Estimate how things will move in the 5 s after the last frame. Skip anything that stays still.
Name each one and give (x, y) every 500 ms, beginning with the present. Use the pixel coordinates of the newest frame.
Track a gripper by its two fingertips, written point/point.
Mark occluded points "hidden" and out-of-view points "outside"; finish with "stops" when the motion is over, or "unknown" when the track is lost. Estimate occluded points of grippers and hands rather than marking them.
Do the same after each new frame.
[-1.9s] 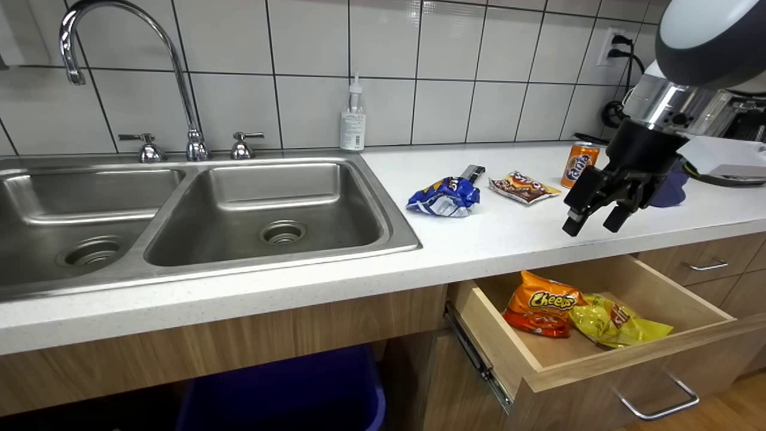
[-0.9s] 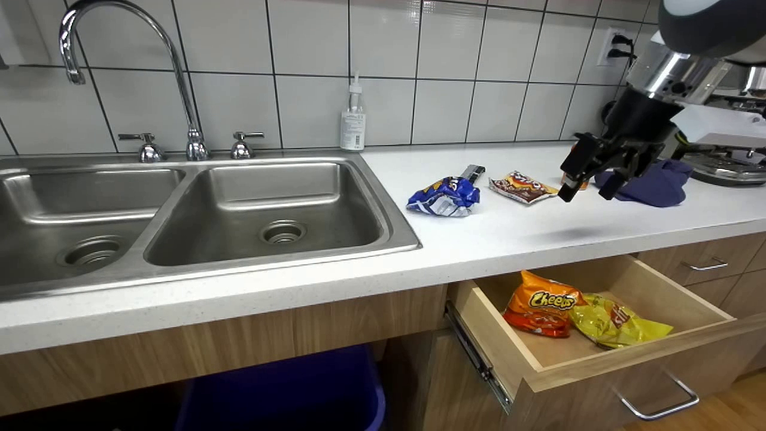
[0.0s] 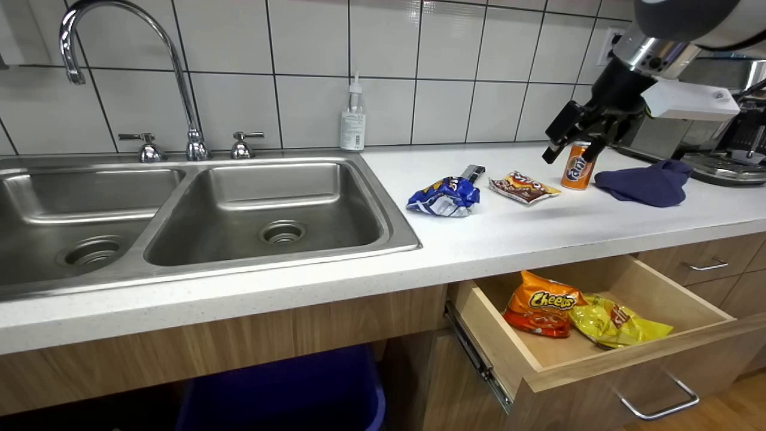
brown Fritos chip bag: (524, 188) (524, 188) (524, 188) (524, 188) (524, 188) (524, 189) (524, 189) (526, 191) (528, 193) (531, 196) (540, 203)
gripper: (584, 158)/(549, 161) (570, 152)/(536, 156) (561, 150)/(529, 155) (547, 156)/(516, 161) (536, 159)/(507, 164) (534, 168)/(506, 173) (532, 176)/(505, 182) (532, 180)/(505, 185) (533, 183)/(506, 188) (537, 185)/(510, 192) (545, 191)/(518, 198)

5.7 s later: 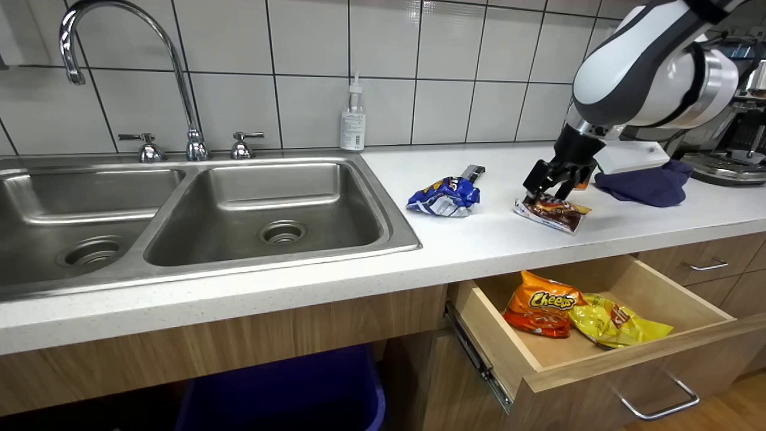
brown Fritos chip bag: (552, 213) (563, 222) (575, 230) (586, 239) (594, 250) (598, 277) (586, 306) (571, 307) (560, 304) stops
orange Cheetos bag: (542, 305) (542, 305) (542, 305) (542, 305) (542, 305) (541, 320) (541, 342) stops
gripper: (557, 199)/(529, 207) (568, 206)/(540, 214) (579, 213)/(550, 222) (590, 220)/(560, 230) (601, 226)/(570, 236) (615, 225)/(584, 235) (616, 220)/(585, 230) (614, 220)/(583, 230) (609, 220)/(578, 229) (597, 201)/(567, 210) (580, 179)/(550, 188)

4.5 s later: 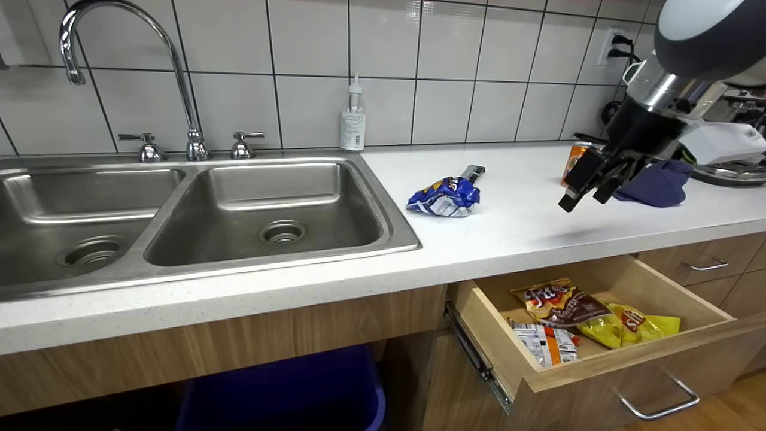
gripper: (596, 199)/(566, 209) (579, 178)/(549, 187) (561, 167)/(533, 176) (561, 169)/(533, 178) (561, 169)/(533, 178) (557, 167)/(531, 178) (536, 159)/(516, 169) (513, 160)/(494, 171) (486, 165)/(468, 176) (461, 164)/(443, 175) (450, 166)/(430, 177)

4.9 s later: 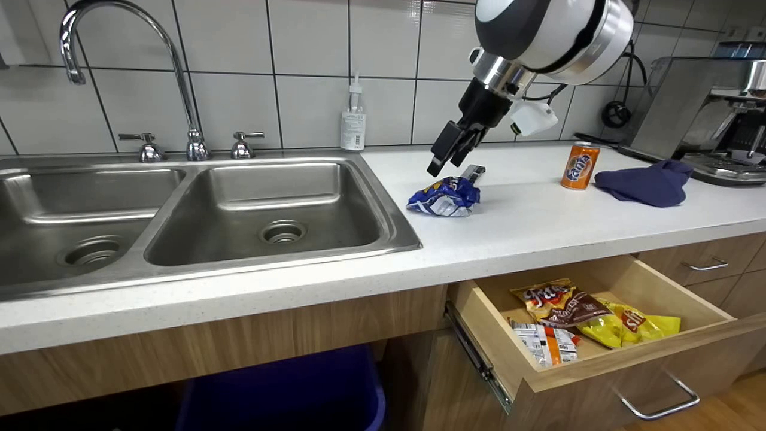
blue Doritos chip bag: (444, 198) (444, 198) (445, 200) (446, 200) (458, 203) (471, 208) (487, 215) (508, 223) (530, 234) (553, 245) (546, 283)
gripper: (452, 163)/(433, 174) (445, 174)/(426, 185) (445, 181)/(426, 193) (447, 182)/(428, 194) (460, 183)/(442, 195) (474, 187)/(458, 200) (486, 196)/(472, 212) (508, 201)/(497, 217) (530, 209)/(523, 227) (549, 220)/(546, 240) (553, 246)/(554, 271)

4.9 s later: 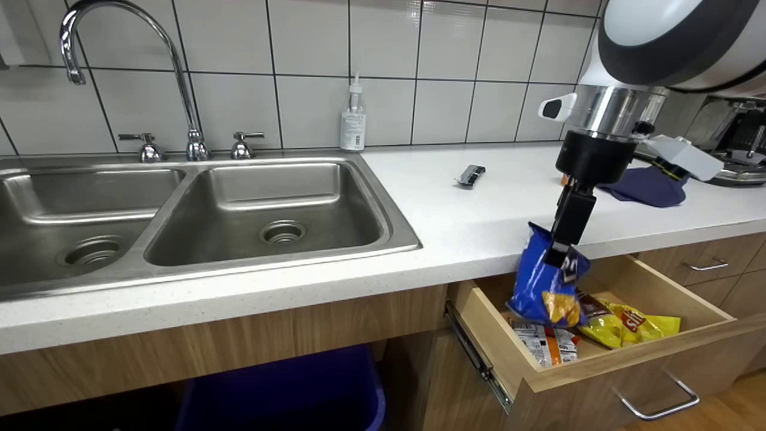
blue Doritos chip bag: (547, 278) (545, 296) (545, 296) (543, 297) (542, 299) (542, 302) stops
gripper: (553, 240)/(553, 263) (555, 246)/(557, 272) (566, 242)/(567, 267) (574, 257)/(574, 282) (565, 276)/(560, 301) (563, 288)/(557, 315) (565, 296)/(562, 325) (577, 304)/(580, 338) (594, 297)/(597, 332) (578, 259)/(570, 286) (592, 235)/(582, 258)

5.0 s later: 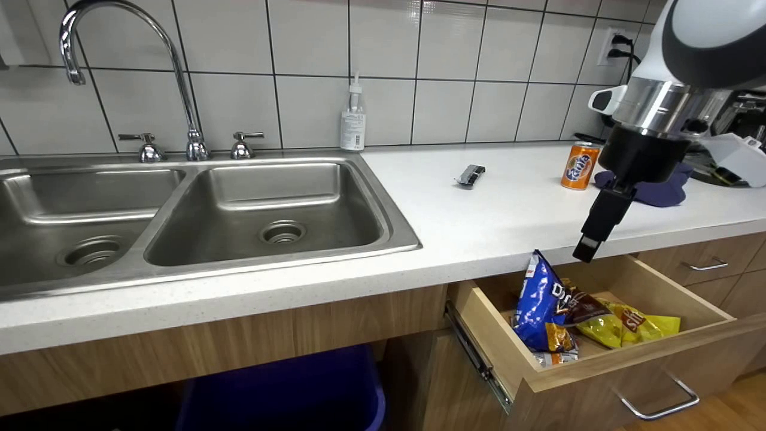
gripper: (592, 235)/(582, 258) (593, 236)/(582, 258) (592, 237)/(582, 260) (574, 264)/(560, 290) (558, 275)/(538, 300) (564, 290)/(545, 318) (592, 295)/(573, 326) (599, 289)/(577, 321) (596, 285)/(572, 318) (620, 282)/(587, 309) (643, 280)/(605, 305)

